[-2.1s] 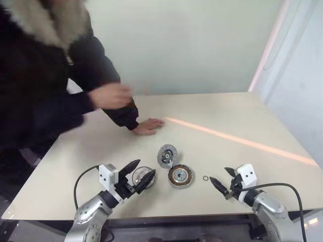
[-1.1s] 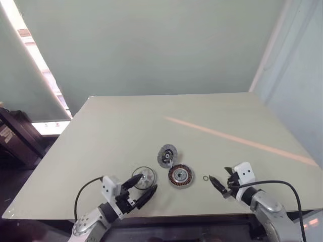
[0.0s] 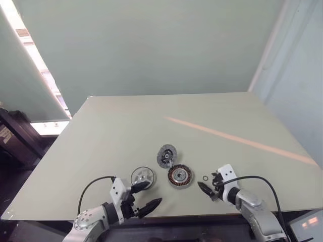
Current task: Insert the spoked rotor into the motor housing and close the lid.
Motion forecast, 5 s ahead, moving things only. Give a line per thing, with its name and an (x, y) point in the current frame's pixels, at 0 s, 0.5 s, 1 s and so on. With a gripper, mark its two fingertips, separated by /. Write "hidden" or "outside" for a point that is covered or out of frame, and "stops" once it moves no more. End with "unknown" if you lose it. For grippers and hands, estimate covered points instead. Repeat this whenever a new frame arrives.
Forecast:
small dark washer: (205, 178) (204, 173) (202, 167) (196, 163) (175, 168) (178, 174) stops
right gripper: (197, 182)/(211, 173) (197, 176)/(208, 169) (198, 169)/(205, 164) (194, 164)/(198, 161) (173, 168)/(176, 166) (177, 174)/(179, 172) stops

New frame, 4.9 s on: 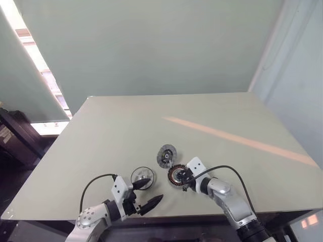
silver spoked rotor: (143, 178) (143, 178) (143, 178) (143, 178) (143, 178) (143, 178) (144, 178) (145, 176) (143, 176) (146, 176) (160, 174)
left gripper: (151, 179)/(164, 195) (152, 179)/(164, 194) (153, 179)/(165, 194) (152, 178)/(165, 194) (143, 181)/(156, 193) (128, 186)/(140, 186) (141, 179)/(144, 178) (142, 176)/(144, 177) (139, 174)/(141, 175) (139, 175)/(142, 176) (153, 173)/(155, 174)
right gripper: (177, 175)/(180, 173) (177, 174)/(180, 172) (177, 172)/(180, 170) (178, 170)/(180, 168) (177, 173)/(179, 171) (178, 169)/(180, 167) (180, 169)/(182, 167) (184, 169)/(186, 168) (186, 170)/(189, 168) (196, 174)/(199, 172) (199, 176)/(201, 175)

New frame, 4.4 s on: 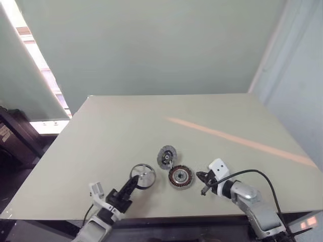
silver spoked rotor: (143, 176) (157, 175) (171, 173) (178, 173) (180, 174) (181, 174) (182, 174) (181, 175) (180, 178) stops
round grey motor lid: (167, 157) (167, 157) (167, 157) (167, 157) (167, 157) (167, 157) (168, 157) (171, 155) (176, 155) stops
left gripper: (137, 175)/(139, 176) (150, 173)/(153, 174) (164, 171)/(167, 173) (171, 171)/(173, 173) (173, 170)/(175, 172) (175, 170)/(177, 172) (176, 169)/(178, 172) (176, 166)/(178, 168) (166, 162)/(171, 166) (149, 166)/(161, 172) (142, 168)/(157, 175)
right gripper: (196, 173)/(198, 172) (198, 176)/(201, 174) (201, 178)/(203, 177) (202, 180)/(205, 178) (203, 181)/(205, 179) (203, 181)/(205, 179) (203, 181)/(205, 179) (202, 181)/(204, 179) (195, 179)/(198, 177) (181, 175)/(183, 173) (176, 175)/(179, 173)

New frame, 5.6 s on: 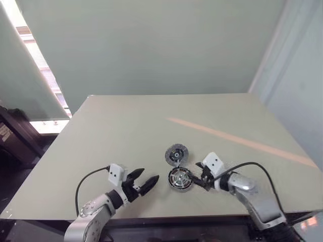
silver spoked rotor: (180, 178) (180, 178) (180, 178) (180, 178) (181, 177) (180, 177) (178, 178) (174, 177) stops
motor housing with copper coils: (180, 179) (180, 179) (180, 179) (181, 179) (181, 178) (180, 178) (178, 179) (175, 178) stops
round grey motor lid: (177, 155) (177, 155) (177, 155) (177, 155) (185, 154) (188, 156) (191, 159) (192, 162) stops
left gripper: (145, 168)/(159, 175) (146, 167)/(160, 174) (147, 172)/(162, 179) (147, 172)/(162, 179) (149, 171)/(163, 178) (144, 172)/(158, 179) (135, 175)/(150, 181) (136, 176)/(151, 182) (138, 176)/(153, 183) (136, 176)/(151, 182) (139, 176)/(150, 181)
right gripper: (187, 174)/(195, 164) (194, 199)/(198, 170) (193, 199)/(193, 173) (189, 193)/(191, 172) (187, 190)/(188, 170) (181, 189)/(186, 170) (173, 189)/(185, 170) (168, 187)/(182, 169) (163, 189)/(183, 167) (158, 181)/(178, 161) (189, 148)/(196, 139)

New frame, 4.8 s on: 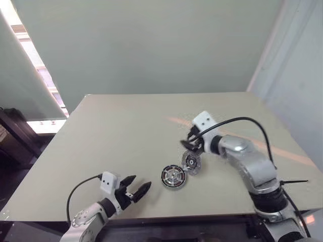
round grey motor lid: (191, 162) (191, 162) (182, 167) (174, 171) (173, 171) (172, 171) (171, 172) stops
left gripper: (136, 175)/(151, 181) (143, 178)/(147, 179) (143, 178)/(146, 179) (144, 177)/(145, 178) (145, 177)/(147, 178) (145, 178)/(146, 179) (146, 177)/(148, 179) (147, 178)/(148, 179) (149, 178)/(150, 179) (150, 177)/(151, 178) (151, 176)/(152, 178)
right gripper: (180, 141)/(191, 131) (201, 159)/(204, 151) (187, 164)/(194, 155) (173, 170)/(183, 158) (172, 179)/(177, 163) (170, 178)/(175, 162) stops

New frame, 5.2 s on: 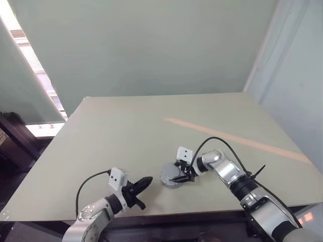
left gripper: (151, 176)/(153, 178) (153, 176)/(155, 178) (158, 177)/(159, 178) (164, 176)/(166, 178) (166, 175)/(167, 177) (166, 173)/(168, 175) (167, 173)/(168, 175) (166, 173)/(168, 175) (165, 174)/(167, 175) (164, 173)/(166, 175) (161, 174)/(163, 176)
right gripper: (170, 180)/(174, 164) (170, 180)/(174, 164) (170, 181)/(174, 165) (170, 181)/(175, 165) (171, 180)/(178, 164) (174, 159)/(184, 152) (182, 167)/(184, 165) (175, 168)/(187, 175) (175, 167)/(186, 175) (177, 169)/(185, 175) (179, 166)/(182, 170)

